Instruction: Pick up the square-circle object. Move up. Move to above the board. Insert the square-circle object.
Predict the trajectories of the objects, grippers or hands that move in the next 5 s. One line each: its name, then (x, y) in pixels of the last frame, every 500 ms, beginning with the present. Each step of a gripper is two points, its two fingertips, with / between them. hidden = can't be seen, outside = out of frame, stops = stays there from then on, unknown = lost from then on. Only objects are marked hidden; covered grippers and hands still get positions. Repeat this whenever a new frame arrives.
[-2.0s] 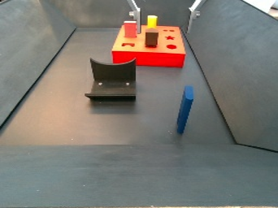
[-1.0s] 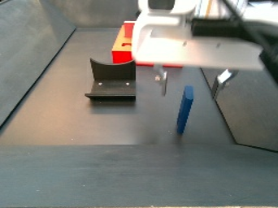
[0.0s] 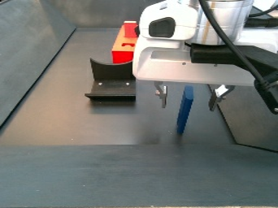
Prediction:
blue square-circle peg: (185, 109) (188, 109) (187, 106) (192, 96) (202, 83) (211, 67) (213, 35) (209, 9) (189, 1) hidden hidden
gripper: (166, 105)/(208, 108) (177, 105)/(196, 106) (178, 105)/(197, 106) (179, 95)/(198, 96) (186, 81)/(209, 82) (198, 62)/(228, 62) (214, 19)/(253, 19) outside outside outside outside

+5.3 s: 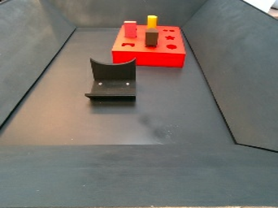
blue square-circle peg: hidden hidden hidden hidden (162, 0) (163, 0) (164, 1) (169, 3) (170, 9) (171, 11) (171, 16)
gripper: outside outside outside outside outside outside outside outside (169, 4)/(170, 7) (169, 7)/(170, 10) (170, 11)/(171, 14)

